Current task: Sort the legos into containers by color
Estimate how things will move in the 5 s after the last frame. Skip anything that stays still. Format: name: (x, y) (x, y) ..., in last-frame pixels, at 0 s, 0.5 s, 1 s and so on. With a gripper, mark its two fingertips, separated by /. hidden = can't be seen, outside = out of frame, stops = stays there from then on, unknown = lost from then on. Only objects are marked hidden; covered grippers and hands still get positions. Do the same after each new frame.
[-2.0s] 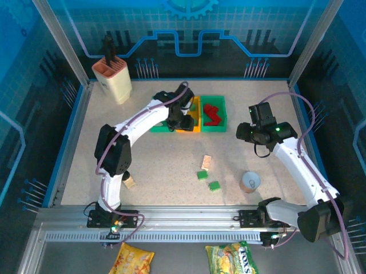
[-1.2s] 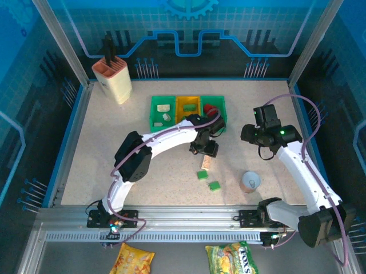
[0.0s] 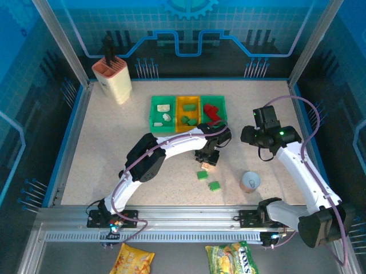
white lego brick: (206, 163) (205, 161) (183, 142) (166, 123) (159, 115) (161, 118) (164, 119) stops
robot's left gripper: (203, 161)/(211, 164) (201, 159)/(208, 161) (180, 140)/(187, 141) (158, 121)/(165, 121) (155, 114)/(162, 114) (157, 117)/(164, 117) (157, 119)/(165, 119) (157, 115)/(166, 115) (154, 131)/(164, 131) (134, 135)/(145, 134) (129, 135)/(139, 134)
robot's right gripper: (246, 135)/(257, 138) (246, 135)/(257, 138) (246, 135)/(256, 138) (246, 133)/(256, 136) (246, 134)/(257, 137) (247, 135)/(258, 137) (247, 135)/(258, 138) (246, 135)/(257, 138) (235, 142)/(246, 144) (211, 162)/(221, 162) (200, 171)/(212, 170)

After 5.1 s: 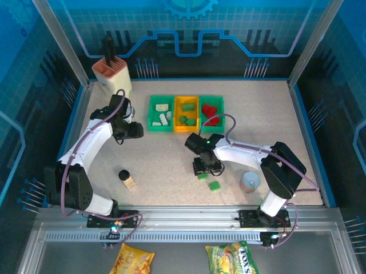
green lego brick: (202, 175) (202, 175) (202, 175) (198, 166) (194, 158) (190, 133) (188, 115) (188, 111) (188, 110) hidden hidden
robot's right gripper: (200, 173)/(211, 171) (198, 177)/(209, 175) (198, 177)/(209, 175) (199, 176)/(208, 174) (191, 164)/(200, 162) (184, 136)/(194, 134) (184, 118)/(193, 117) (182, 111)/(191, 111) (181, 113)/(191, 113) (185, 109)/(195, 109) (194, 133)/(205, 132)

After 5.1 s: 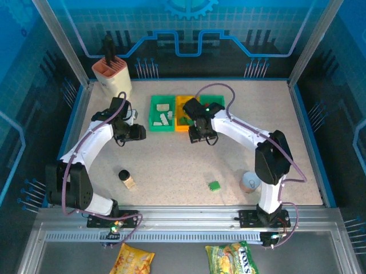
green lego brick: (214, 186) (214, 186) (214, 186) (214, 186) (214, 186) (214, 186) (207, 174) (200, 148) (194, 123) (191, 111) (191, 111)
robot's right gripper: (195, 140)/(206, 137) (202, 165)/(213, 161) (208, 182)/(221, 178) (208, 187)/(220, 184) (209, 189)/(219, 186) (209, 188)/(218, 186) (203, 178)/(212, 175) (193, 149)/(202, 148) (188, 122)/(196, 123) (183, 109)/(192, 108) (184, 110)/(193, 109)

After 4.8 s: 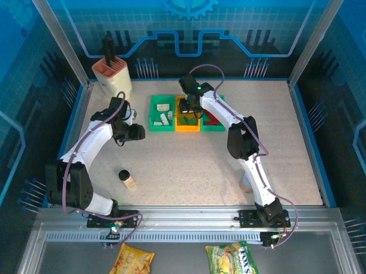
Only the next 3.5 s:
robot's left gripper: (132, 138)/(142, 136) (132, 138)/(142, 136) (130, 138)/(143, 136) (124, 135)/(143, 130) (109, 137)/(130, 132) (112, 133)/(131, 130) (120, 128)/(139, 127) (120, 126)/(139, 126)
robot's right gripper: (184, 111)/(192, 110) (183, 110)/(193, 109) (188, 104)/(200, 103) (223, 109)/(243, 111) (247, 129)/(267, 132) (245, 129)/(265, 130) (237, 130)/(257, 128) (237, 128)/(257, 126)

